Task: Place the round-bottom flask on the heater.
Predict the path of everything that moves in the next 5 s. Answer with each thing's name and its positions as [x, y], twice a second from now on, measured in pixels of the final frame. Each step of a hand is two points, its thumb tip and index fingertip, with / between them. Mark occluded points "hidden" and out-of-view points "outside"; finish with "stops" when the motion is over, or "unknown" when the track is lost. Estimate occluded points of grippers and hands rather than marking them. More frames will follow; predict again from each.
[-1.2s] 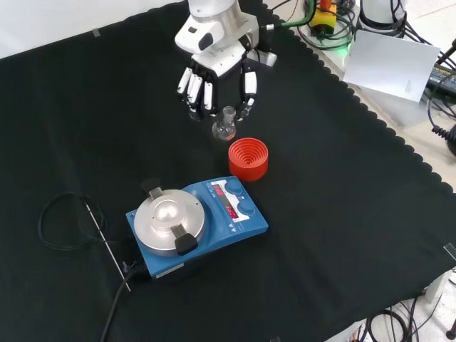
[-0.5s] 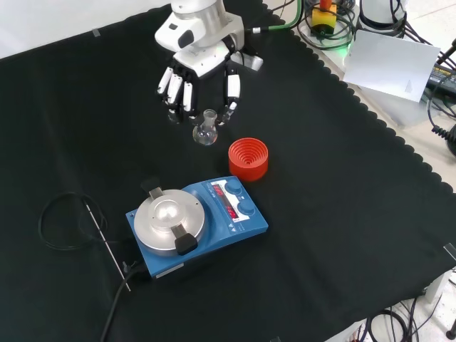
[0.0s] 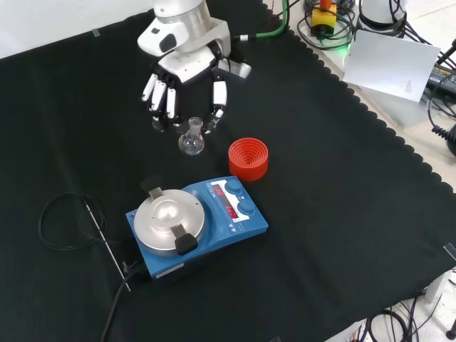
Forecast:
clear glass round-bottom flask: [192, 139] [176, 156] [171, 171] [168, 180] [168, 186] [168, 193] [168, 197] [167, 202] [167, 204] stops
five-fingered robot hand: [207, 132]/[182, 130] [190, 150]/[164, 148] [183, 164]/[158, 163] [180, 173]/[155, 173] [180, 179]/[155, 180] [180, 185]/[155, 187] [180, 189]/[155, 192] [180, 192]/[155, 196] [180, 193]/[154, 198] [179, 193]/[149, 199] [180, 191]/[146, 199]

